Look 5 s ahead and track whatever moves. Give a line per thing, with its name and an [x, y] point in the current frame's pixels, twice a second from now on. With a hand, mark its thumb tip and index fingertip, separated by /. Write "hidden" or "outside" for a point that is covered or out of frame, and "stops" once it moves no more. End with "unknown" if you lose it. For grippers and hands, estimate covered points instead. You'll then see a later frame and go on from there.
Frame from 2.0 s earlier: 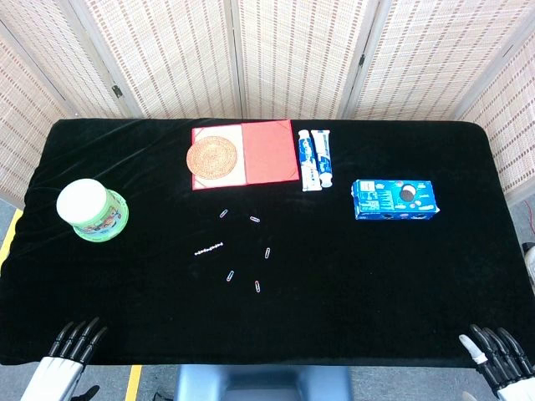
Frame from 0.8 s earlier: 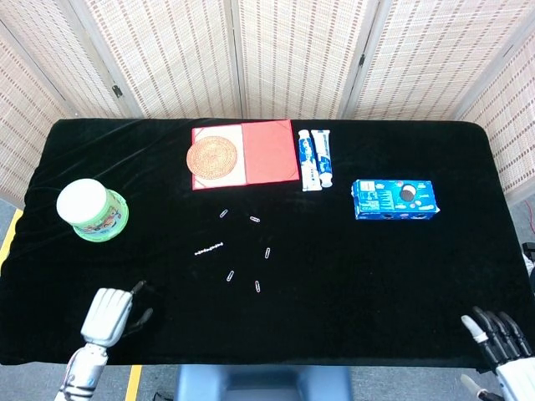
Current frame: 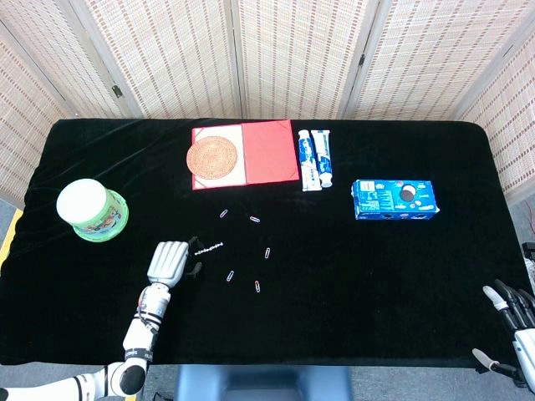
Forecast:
silver beaded magnetic rod: [209, 249] [209, 249] [209, 249] [208, 252] [211, 257] [220, 266] [229, 279] [227, 274] [222, 272] [242, 289] [249, 287]
small paper clip: [230, 276] [230, 276] [230, 276] [230, 276] [230, 276] [230, 276] [230, 276] [230, 276] [227, 273] [247, 291] [254, 288]
left robot hand: [200, 264]/[202, 246] [212, 264]/[216, 246] [203, 256]/[203, 242] [201, 257]/[201, 249] [204, 261]/[203, 254] [212, 269]/[212, 262] [222, 282]/[222, 275] [219, 277]/[219, 270] [214, 275]/[214, 268] [235, 290]/[236, 283] [242, 287]/[243, 281]
right robot hand: [474, 351]/[484, 287] [481, 352]/[495, 288] [482, 346]/[497, 283] [484, 345]/[501, 282] [484, 347]/[501, 284] [482, 348]/[497, 285] [484, 353]/[502, 291] [485, 352]/[502, 289] [484, 350]/[501, 287] [483, 354]/[499, 291] [492, 353]/[512, 290]

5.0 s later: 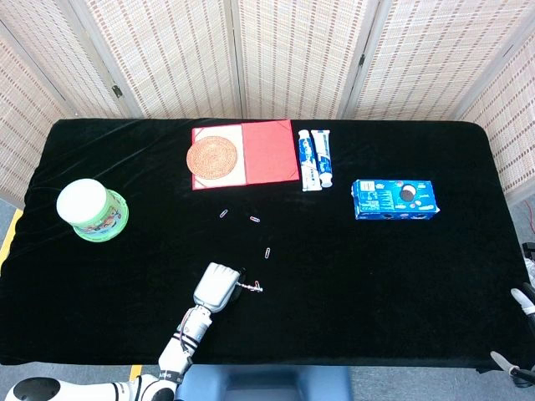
silver beaded magnetic rod: [249, 287] [247, 281] [244, 260] [250, 252] [259, 255] [262, 254] [257, 251] [230, 247] [217, 255] [206, 267] [206, 267]
small paper clip: [254, 288] [252, 282] [249, 261] [254, 254] [263, 255] [266, 255] [261, 252] [234, 248] [221, 256] [211, 270] [211, 270]
small paper clip: [257, 287] [254, 281] [252, 260] [257, 252] [266, 255] [269, 256] [265, 252] [237, 248] [225, 256] [214, 272] [214, 272]
small paper clip: [267, 253] [267, 253] [267, 253] [267, 253] [267, 253] [267, 252] [262, 248] [235, 244] [223, 251] [220, 272] [220, 272]
left robot hand: [242, 287]/[243, 281] [240, 282]/[241, 275] [238, 261]/[238, 255] [242, 253]/[243, 246] [251, 255]/[253, 248] [255, 254]/[257, 247] [250, 251]/[252, 243] [222, 249]/[223, 235] [209, 255]/[213, 224] [202, 265]/[211, 216] [149, 302]/[152, 245]
right robot hand: [492, 353]/[512, 290] [492, 352]/[512, 289] [496, 348]/[519, 285] [500, 345]/[524, 284] [502, 345]/[527, 284] [505, 346]/[532, 285] [504, 346]/[531, 285] [496, 348]/[518, 285] [487, 348]/[505, 285] [483, 348]/[500, 285] [481, 353]/[494, 289]

